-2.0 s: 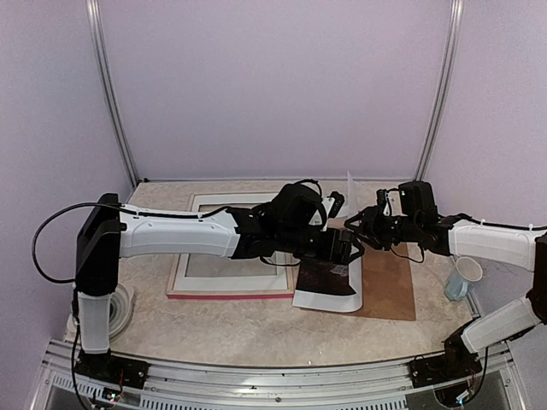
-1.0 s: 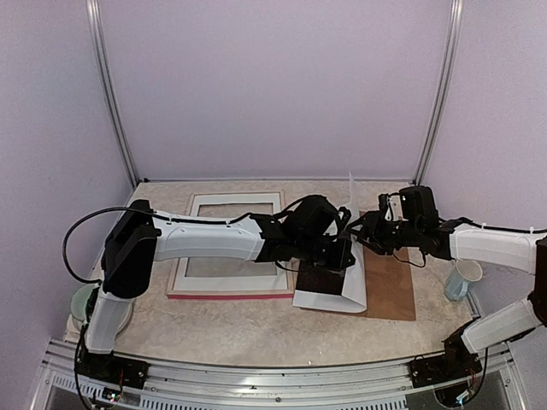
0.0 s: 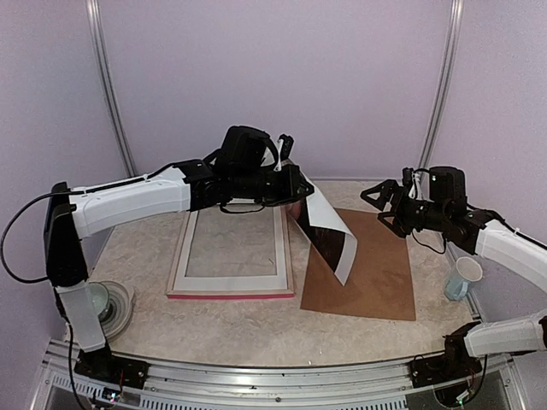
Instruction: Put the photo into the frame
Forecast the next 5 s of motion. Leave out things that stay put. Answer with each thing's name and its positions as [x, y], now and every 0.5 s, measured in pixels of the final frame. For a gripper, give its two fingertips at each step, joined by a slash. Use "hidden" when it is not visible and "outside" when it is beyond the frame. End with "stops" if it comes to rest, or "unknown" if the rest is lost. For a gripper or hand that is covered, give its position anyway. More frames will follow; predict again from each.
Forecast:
photo print with white back: [318, 219] [279, 223] [258, 238] [246, 245] [243, 246] stops
robot's left gripper: [312, 191]/[313, 191] [263, 214]/[264, 214] [223, 244]/[223, 244] [199, 264]/[200, 264] [193, 267]/[195, 266] [189, 271]/[193, 270] [187, 278]/[191, 277] [188, 280]/[192, 278] [188, 279]/[192, 278] [183, 274]/[188, 272] [169, 263]/[175, 259]
robot's right gripper: [363, 194]/[379, 216] [353, 208]/[369, 229] [337, 223]/[354, 242] [315, 228]/[333, 246] [285, 237]/[307, 249] [278, 243]/[300, 254] [276, 247]/[295, 258] [280, 254]/[292, 263] [285, 260]/[289, 263] [286, 259]/[288, 261] [287, 253]/[289, 254]

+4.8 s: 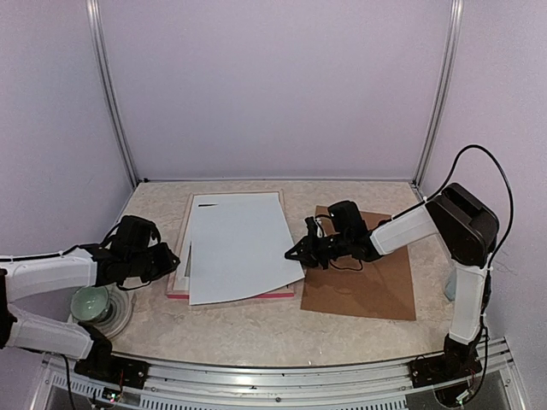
photo print with white back: [240, 247] [243, 246] [242, 242] [240, 238] [236, 238] [234, 237] [237, 237] [235, 237] [232, 237] [235, 238] [236, 237]
robot's left gripper: [172, 264]/[178, 260] [169, 263]/[175, 260] [169, 265]/[175, 261] [168, 268]/[174, 265] [168, 270]/[174, 266] [168, 270]/[174, 267] stops
robot's right gripper: [286, 256]/[288, 258] [288, 249]/[288, 249] [287, 247]/[287, 247] [279, 239]/[279, 239] [272, 242]/[273, 243] [268, 238]/[268, 239] [278, 240]/[278, 241] [271, 229]/[271, 230] [267, 226]/[268, 232] [267, 240]/[271, 248] [265, 248]/[266, 250]

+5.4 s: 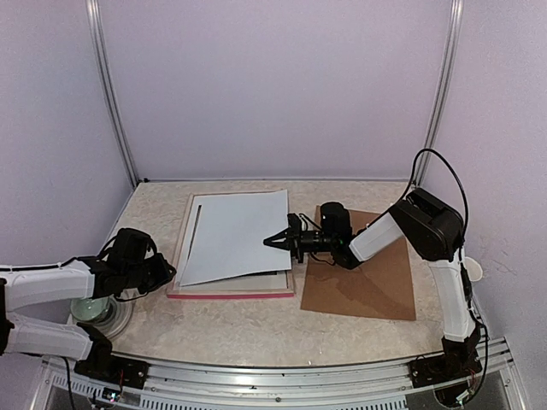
photo print with white back: [238, 237] [237, 229] [233, 224] [230, 223] [232, 229] [232, 234] [232, 238] stops
robot's right gripper: [266, 242]/[266, 243] [262, 224]/[262, 224] [258, 218]/[258, 218] [253, 219]/[252, 219] [255, 236]/[255, 240] [256, 238]/[258, 245] [256, 240]/[260, 251] [254, 238]/[261, 250] [251, 238]/[262, 250] [253, 234]/[276, 246] [260, 238]/[287, 243]

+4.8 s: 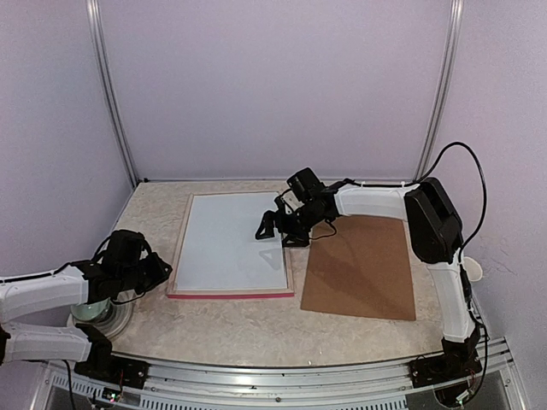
robot's left gripper: [165, 272]/[170, 268] [166, 271]/[173, 266] [163, 264]/[186, 248] [166, 258]/[191, 241] [169, 255]/[193, 239] [170, 256]/[195, 239] [174, 245]/[200, 229] [227, 219]/[258, 210] [295, 242]/[329, 244] [308, 264]/[341, 269] [310, 267]/[343, 273]
robot's right gripper: [257, 238]/[282, 245] [279, 217]/[310, 216] [310, 225]/[341, 225] [306, 210]/[338, 207] [278, 226]/[308, 217] [279, 237]/[308, 226] [288, 224]/[319, 213] [341, 237]/[371, 238] [373, 236]/[400, 246] [378, 244]/[403, 256] [383, 246]/[409, 258]

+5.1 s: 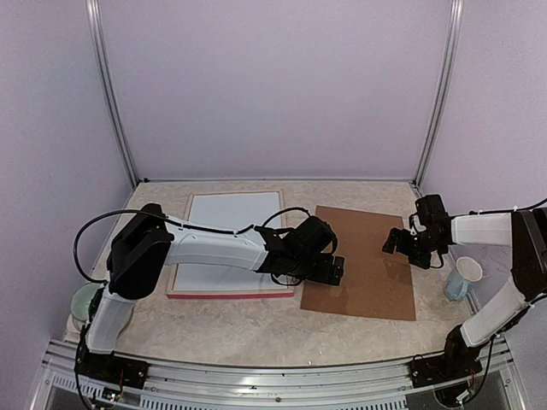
brown backing board: [359, 262] [359, 262] [358, 262] [352, 261] [345, 259] [339, 258] [337, 257] [336, 257] [338, 253] [341, 249] [343, 245]
robot's left gripper: [310, 269]/[342, 275] [309, 272]/[341, 279] [310, 273]/[342, 279] [312, 272]/[343, 278] [312, 271]/[344, 277] [298, 259]/[329, 263] [266, 239]/[298, 239] [272, 252]/[303, 254] [276, 254]/[307, 256] [280, 253]/[311, 255] [288, 251]/[320, 252]
robot's right gripper: [384, 248]/[410, 260] [389, 250]/[415, 262] [385, 246]/[409, 260] [381, 237]/[401, 254] [380, 230]/[398, 249] [377, 224]/[391, 244] [376, 222]/[389, 242] [376, 221]/[388, 242] [375, 216]/[386, 238] [378, 200]/[387, 222] [381, 187]/[388, 210]

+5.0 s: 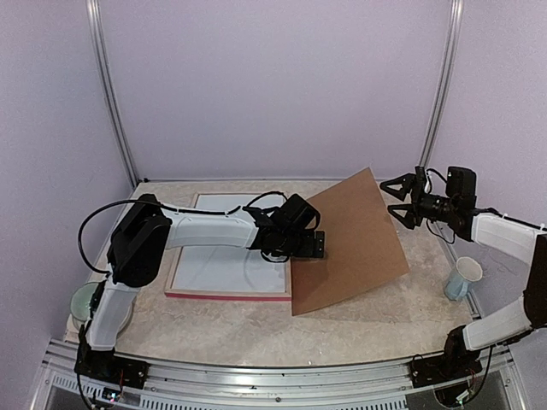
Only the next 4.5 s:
brown backing board: [344, 244] [339, 237] [332, 232] [322, 227] [311, 224] [297, 221] [286, 222] [278, 224] [268, 227] [261, 231]
robot's left gripper: [291, 250]/[323, 250] [293, 244]/[325, 244] [277, 251]/[308, 248] [275, 233]/[306, 227] [263, 205]/[288, 191] [266, 196]/[289, 180] [257, 182]/[277, 164] [263, 189]/[282, 172] [253, 202]/[275, 187] [228, 209]/[249, 195]
robot's right gripper: [380, 185]/[387, 208] [372, 170]/[376, 193] [357, 174]/[357, 197] [339, 169]/[339, 191] [317, 176]/[319, 198] [305, 173]/[300, 195] [296, 188]/[291, 208] [291, 219]/[288, 240] [291, 227]/[291, 246] [291, 244]/[294, 262]

